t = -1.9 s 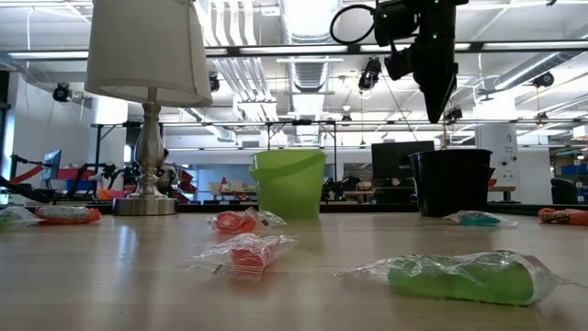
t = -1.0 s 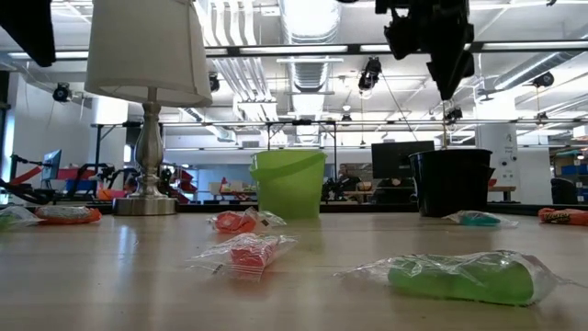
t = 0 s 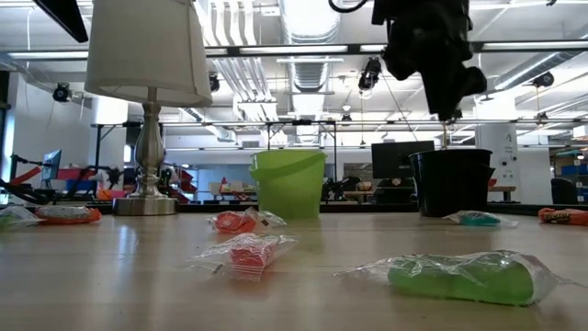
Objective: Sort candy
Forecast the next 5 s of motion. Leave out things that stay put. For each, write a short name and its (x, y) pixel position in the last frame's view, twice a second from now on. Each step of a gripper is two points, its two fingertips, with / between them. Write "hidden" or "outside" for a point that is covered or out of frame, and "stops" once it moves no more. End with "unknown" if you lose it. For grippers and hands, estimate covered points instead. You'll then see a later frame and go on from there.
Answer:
orange wrapped candy: hidden hidden hidden hidden hidden hidden hidden (537, 120) (472, 106) (451, 119) hidden
robot's left gripper: (85, 41)/(84, 37) (86, 43)/(82, 39) (86, 41)/(81, 38) (86, 40)/(82, 37) (87, 39)/(82, 36) (87, 39)/(83, 36) (87, 39)/(82, 36) (87, 39)/(83, 36) (87, 39)/(85, 34) (93, 36)/(92, 30) (96, 40)/(96, 34)
robot's right gripper: (434, 110)/(441, 117) (494, 113)/(503, 121) outside outside outside outside outside (525, 111)/(526, 111) (467, 104)/(468, 104) (437, 120)/(440, 120) (434, 122)/(444, 122)

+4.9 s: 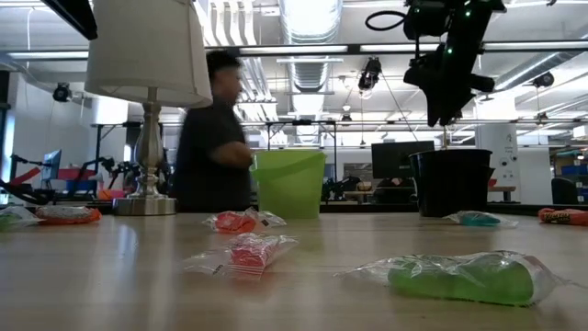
red wrapped hard candy: (234, 222) (234, 222) (234, 222) (234, 222) (234, 222) (234, 222) (234, 222) (234, 222) (239, 222) (208, 182) hidden
robot's left gripper: (95, 38)/(95, 33) (105, 46)/(107, 40) (154, 77)/(152, 77) (213, 115)/(211, 110) (223, 185)/(216, 182) (242, 186)/(235, 183) (251, 191)/(244, 189) (251, 216)/(243, 216) (243, 235)/(239, 235) (205, 203)/(205, 203) (164, 72)/(164, 72)
robot's right gripper: (433, 126)/(442, 126) (430, 92)/(440, 94) (443, 85)/(452, 88) (468, 86)/(474, 88) (473, 78)/(481, 81) stops

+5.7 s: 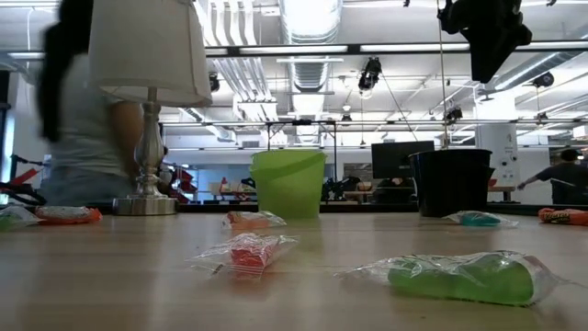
robot's left gripper: outside outside outside outside outside outside (2, 42)/(13, 37) (97, 54)/(107, 45) (114, 52)/(122, 44) (115, 52)/(121, 44) (105, 53)/(109, 45)
robot's right gripper: (477, 80)/(484, 83) (479, 81)/(485, 83) (480, 83)/(486, 86) (486, 90)/(490, 93) (498, 104)/(501, 105) (495, 111)/(497, 113) (481, 89)/(482, 99) (444, 81)/(446, 93) (434, 76)/(439, 89) (427, 78)/(434, 91) (434, 124)/(440, 134)

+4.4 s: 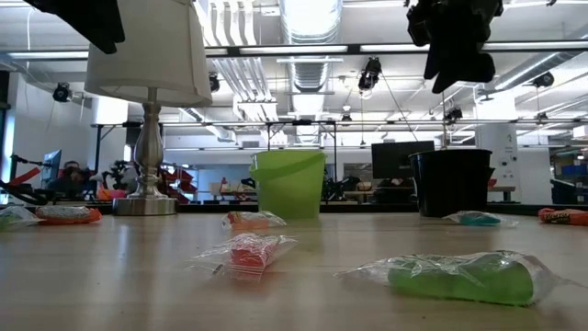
teal wrapped hard candy: (480, 220) (480, 220) (480, 220) (480, 220) (476, 215) (471, 207) (465, 199) (416, 132) (345, 34) hidden hidden
robot's left gripper: (115, 52)/(122, 43) (109, 53)/(114, 44) (103, 53)/(107, 45) (101, 53)/(105, 44) (102, 53)/(106, 44) (103, 52)/(108, 42) (98, 52)/(101, 42) (106, 48)/(110, 37) (170, 28)/(179, 6) outside outside
robot's right gripper: (427, 76)/(434, 89) (429, 116)/(436, 126) (461, 162)/(465, 168) (476, 197)/(479, 197) (468, 209)/(472, 208) (481, 228)/(484, 227) (465, 206)/(465, 206) (411, 125)/(411, 125) (342, 26)/(342, 26) outside outside

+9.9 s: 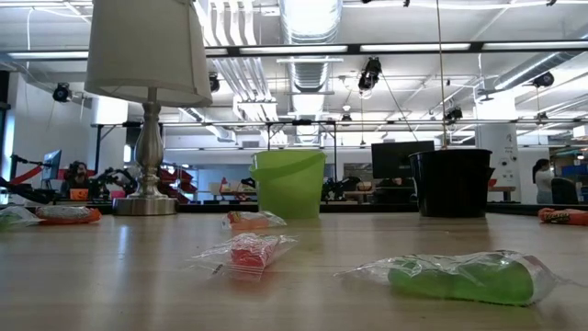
pale orange candy in clear wrapper: (254, 220) (254, 220) (254, 220) (254, 220) (254, 220) (254, 220) (257, 214) (258, 161) (246, 62) (266, 1) hidden
robot's left gripper: outside (88, 17)/(87, 6) (86, 27)/(84, 20) (85, 27)/(82, 21) (85, 26)/(83, 18) (85, 26)/(83, 18) (85, 26)/(83, 18) (85, 26)/(83, 18) (122, 38)/(127, 32) (199, 10)/outside outside
robot's right gripper: outside (291, 46)/(288, 55) (260, 96)/(261, 102) (252, 144)/(252, 148) (257, 202)/(256, 202) (268, 229)/(267, 228) (270, 232)/(270, 232) (265, 158)/(265, 158) (252, 66)/(252, 66) (260, 2)/(260, 2) outside

